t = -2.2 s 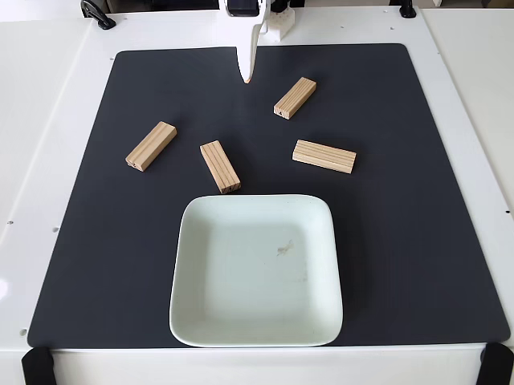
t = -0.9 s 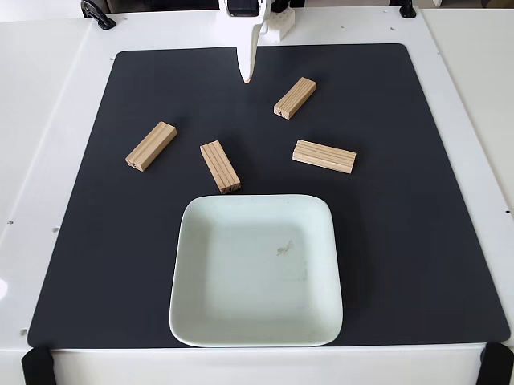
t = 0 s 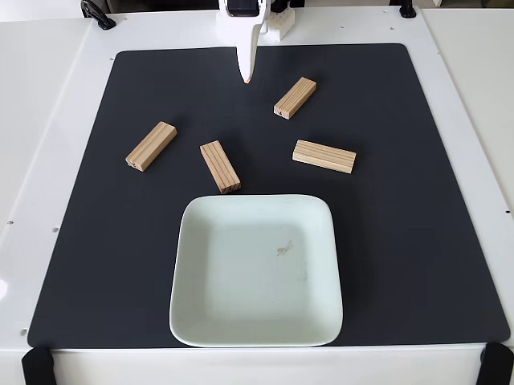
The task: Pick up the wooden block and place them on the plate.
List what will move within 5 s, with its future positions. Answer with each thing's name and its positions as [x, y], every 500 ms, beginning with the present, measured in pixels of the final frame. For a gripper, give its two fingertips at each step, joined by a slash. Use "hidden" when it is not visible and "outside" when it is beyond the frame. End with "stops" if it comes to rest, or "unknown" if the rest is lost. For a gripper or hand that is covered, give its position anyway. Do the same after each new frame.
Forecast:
gripper: [248, 81]/[248, 81] [248, 81]/[248, 81] [248, 78]/[248, 78] [250, 45]/[250, 45] [265, 79]/[265, 79] [232, 88]/[232, 88] [219, 102]/[183, 112] [225, 141]/[190, 154] [245, 152]/[212, 168] [233, 154]/[200, 169] [230, 160]/[197, 175]

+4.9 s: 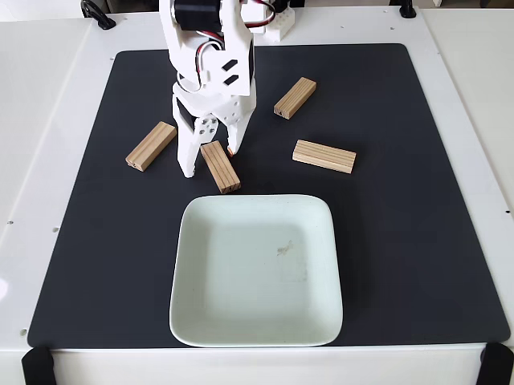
wooden block: [220, 167] [222, 168] [228, 140] [246, 73] [255, 90] [257, 226] [258, 285] [254, 291] [243, 298] stops
gripper: [230, 158]/[197, 173] [232, 164]/[219, 170] [234, 144]/[224, 149] [260, 67]/[255, 71] [260, 82]/[258, 77] [264, 230]/[264, 233] [265, 277]/[265, 282] [265, 277]/[265, 282] [247, 278]/[246, 302] [261, 205]/[261, 208] [253, 104]/[253, 104]

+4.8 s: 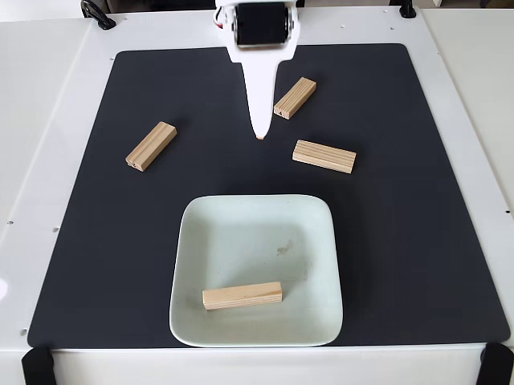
gripper: [261, 134]/[261, 134] [230, 78]/[230, 78] [199, 67]/[199, 67] [136, 98]/[136, 98] [140, 117]/[98, 106] [140, 142]/[92, 126] [171, 171]/[123, 158] [179, 167]/[139, 156] [185, 153]/[145, 142] [176, 150]/[137, 138] [174, 153]/[135, 141]

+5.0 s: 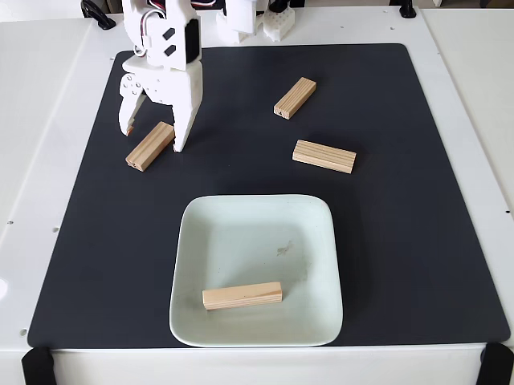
wooden block: [151, 146] [153, 142] [156, 135] [153, 111] hidden [257, 2] [264, 137] [249, 212] [244, 228] [236, 243] [223, 246]
gripper: [174, 153]/[135, 141] [172, 158]/[142, 149] [169, 157]/[159, 154] [157, 81]/[142, 77] outside outside [263, 148]/[267, 150] [250, 204]/[252, 211] [244, 223]/[245, 230] [234, 234]/[234, 242] [224, 237]/[223, 243]

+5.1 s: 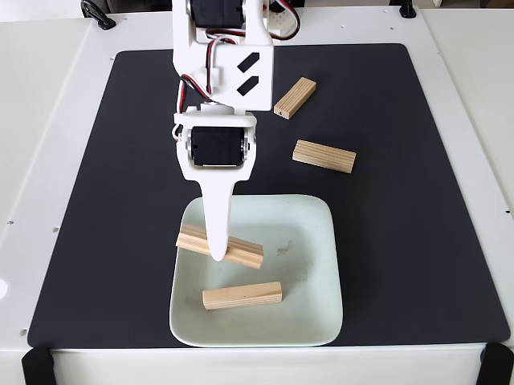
wooden block: [243, 296] [243, 296] [243, 311] stops
wooden block: [220, 246] [227, 259] [239, 277] stops
gripper: [223, 234]/[222, 240] [232, 246]/[231, 250] [251, 247]/[251, 259] [259, 237]/[262, 253] [281, 135]/[289, 141] [309, 83]/[309, 83] [329, 106]/[329, 106] [324, 131]/[313, 155] [318, 140]/[307, 167] [320, 149]/[310, 176] [325, 149]/[320, 159]

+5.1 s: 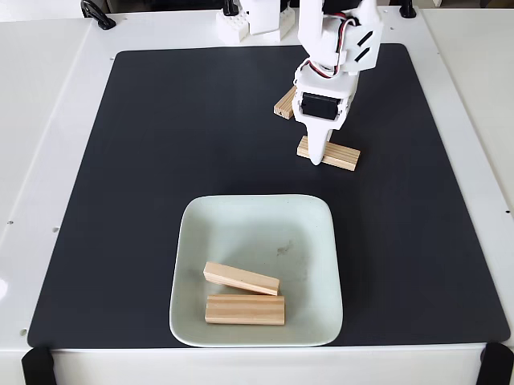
wooden block: [328, 153] [331, 117] [315, 105] [274, 193] [248, 253] [251, 271] [251, 279] [250, 284] [250, 288] stops
gripper: [325, 149]/[322, 157] [343, 115]/[341, 121] [285, 91]/[286, 90] [265, 194]/[266, 198] [236, 243]/[235, 249] [238, 245]/[236, 253] [237, 240]/[232, 267] [268, 151]/[269, 153] [302, 65]/[302, 65] [304, 62]/[316, 64] [294, 74]/[327, 89]

